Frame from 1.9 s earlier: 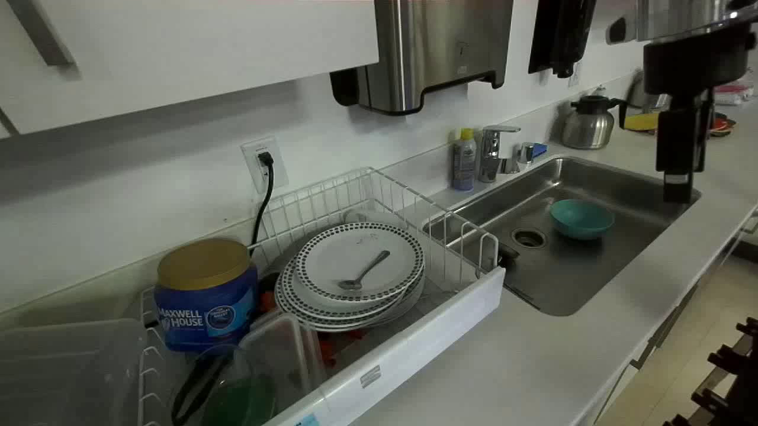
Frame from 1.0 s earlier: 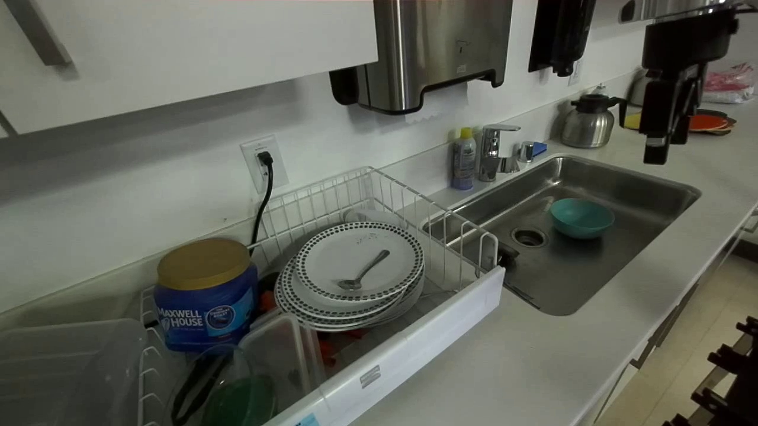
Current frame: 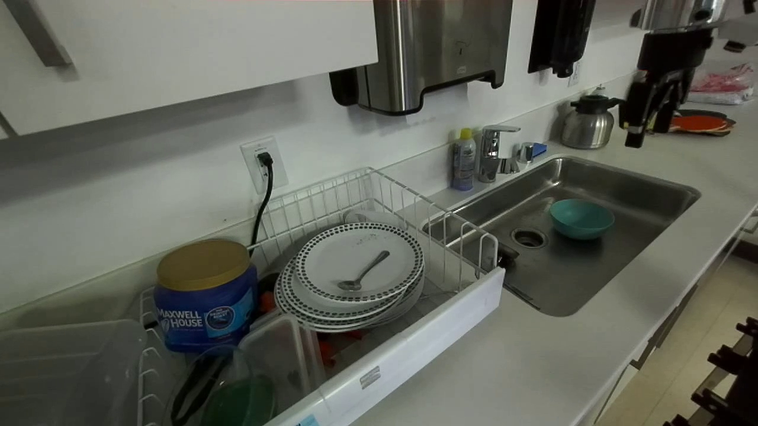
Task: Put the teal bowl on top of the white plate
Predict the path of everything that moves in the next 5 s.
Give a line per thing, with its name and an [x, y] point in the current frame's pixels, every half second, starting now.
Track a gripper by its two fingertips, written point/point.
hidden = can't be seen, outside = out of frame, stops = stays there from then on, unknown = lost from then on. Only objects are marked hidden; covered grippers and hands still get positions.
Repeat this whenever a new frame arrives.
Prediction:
teal bowl: [582, 219] [582, 219] [582, 219] [582, 219] [582, 219] [582, 219] [582, 219] [582, 219] [577, 216] [580, 213] [595, 210]
gripper: [657, 133]/[633, 146] [620, 141]/[602, 156] [599, 165]/[587, 179] [595, 173]/[584, 186] [590, 182]/[576, 194] [577, 199]/[561, 209] [570, 211]/[550, 219] [561, 220]/[549, 224] [553, 218]/[551, 219] [560, 217]/[559, 218] [585, 217]/[585, 217]

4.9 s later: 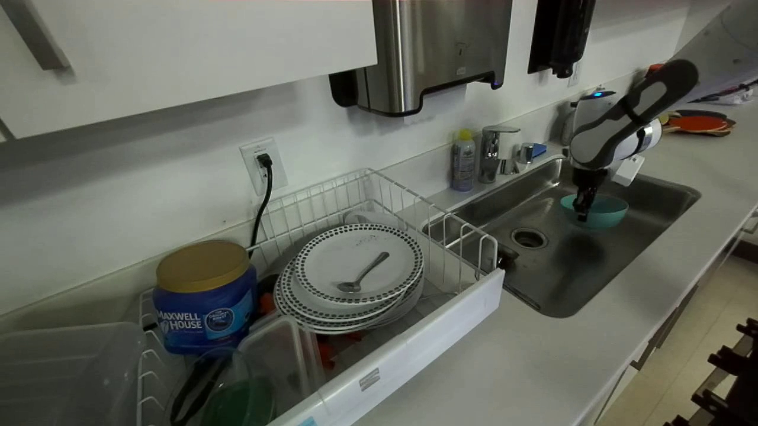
teal bowl: [595, 211] [600, 206] [595, 202] [584, 181] [590, 161] [570, 150] [552, 151] [530, 160] [486, 170] [442, 183] [402, 198]
gripper: [582, 218]/[582, 219] [601, 215]/[601, 216] [599, 217]/[599, 218] [588, 196]/[588, 198] [610, 181]/[611, 182] [598, 171]/[600, 172] [586, 173]/[587, 175] [566, 184]/[568, 186] [530, 193]/[532, 195] [488, 194]/[490, 195] [448, 215]/[450, 216]

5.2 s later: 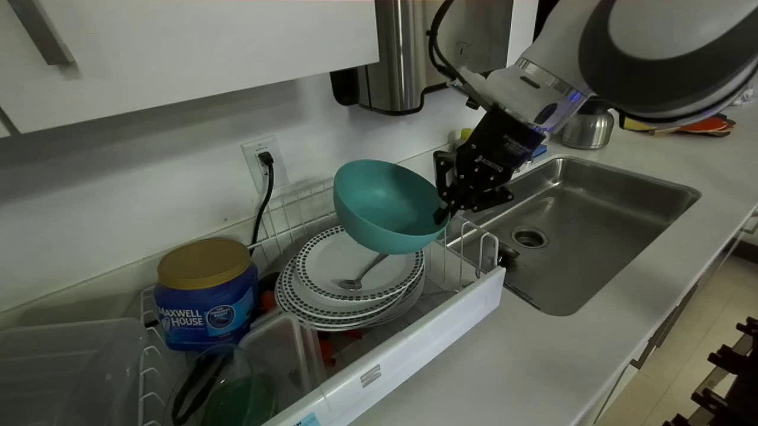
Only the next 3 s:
teal bowl: [390, 207] [362, 222] [352, 232] [352, 238] [351, 245] stops
gripper: [437, 221]/[440, 222] [406, 233]/[409, 234] [397, 247]/[400, 248] [388, 248]/[391, 249] [367, 233]/[395, 242] [386, 199]/[431, 218] [456, 154]/[502, 179]

